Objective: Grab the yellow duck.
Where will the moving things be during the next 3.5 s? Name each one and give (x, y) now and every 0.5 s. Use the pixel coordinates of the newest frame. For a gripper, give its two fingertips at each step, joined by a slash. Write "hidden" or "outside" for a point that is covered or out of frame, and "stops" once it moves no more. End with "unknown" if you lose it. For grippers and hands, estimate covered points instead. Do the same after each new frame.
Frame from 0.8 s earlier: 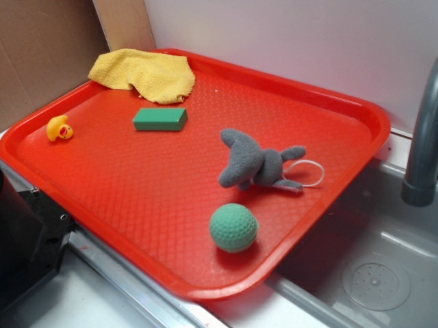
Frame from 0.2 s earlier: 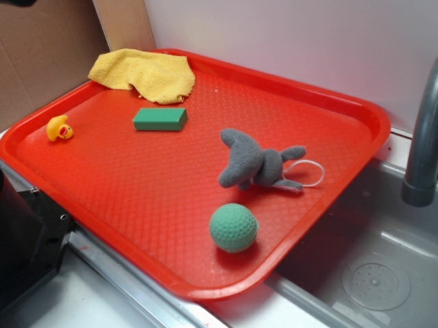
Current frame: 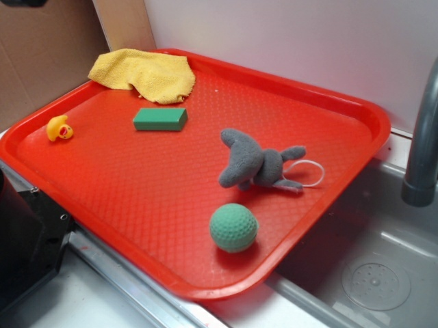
yellow rubber duck: (60, 128) (60, 128) (60, 128) (60, 128) (69, 124) (71, 116) (62, 96) (55, 51)
robot's right gripper: outside/(33, 4) outside/(42, 37) (7, 102)/(62, 89) (38, 134)/(89, 123) (56, 132)/(97, 123) (65, 129)/(98, 122) (62, 101)/(97, 99) (57, 57)/(91, 56)

